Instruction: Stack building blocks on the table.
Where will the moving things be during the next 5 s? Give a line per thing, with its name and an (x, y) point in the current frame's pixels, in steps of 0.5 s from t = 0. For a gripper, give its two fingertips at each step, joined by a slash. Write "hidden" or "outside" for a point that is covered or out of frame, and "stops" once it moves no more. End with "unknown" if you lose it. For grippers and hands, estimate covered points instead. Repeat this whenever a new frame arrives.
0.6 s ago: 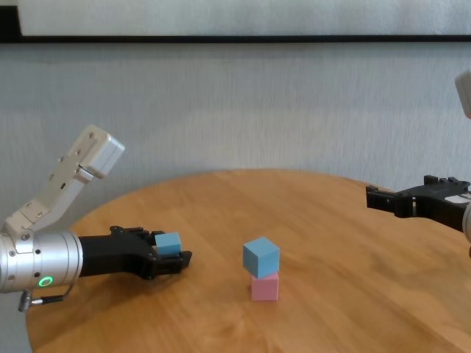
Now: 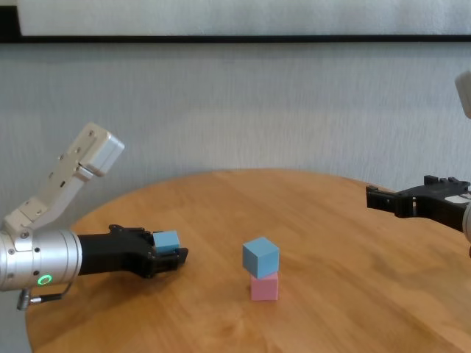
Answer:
light blue cube: (167, 248) (183, 231) (198, 215) (213, 227) (213, 209) (222, 199) (232, 200) (242, 206) (251, 213) (259, 219) (261, 225)
left gripper: (184, 256)/(166, 238) (200, 241)/(181, 222) (217, 226)/(197, 206) (230, 238)/(210, 216) (231, 220)/(211, 198) (241, 209)/(220, 189) (252, 210)/(231, 190) (261, 217)/(240, 196) (271, 224)/(249, 202) (279, 231)/(257, 209) (281, 237)/(259, 215)

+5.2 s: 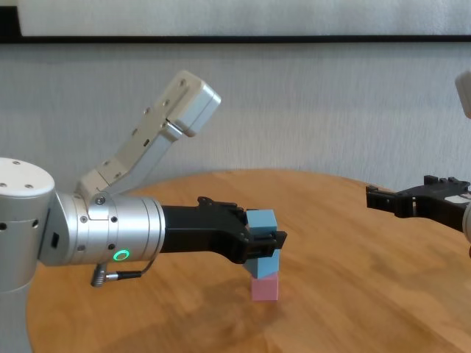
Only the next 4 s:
left gripper: (282, 240)/(260, 218) (283, 241)/(261, 219) (284, 242)/(262, 220) (284, 243)/(259, 219) (286, 244)/(253, 214) (278, 230)/(239, 195) (262, 203)/(221, 168) (186, 180)/(145, 149) (153, 177)/(111, 148)

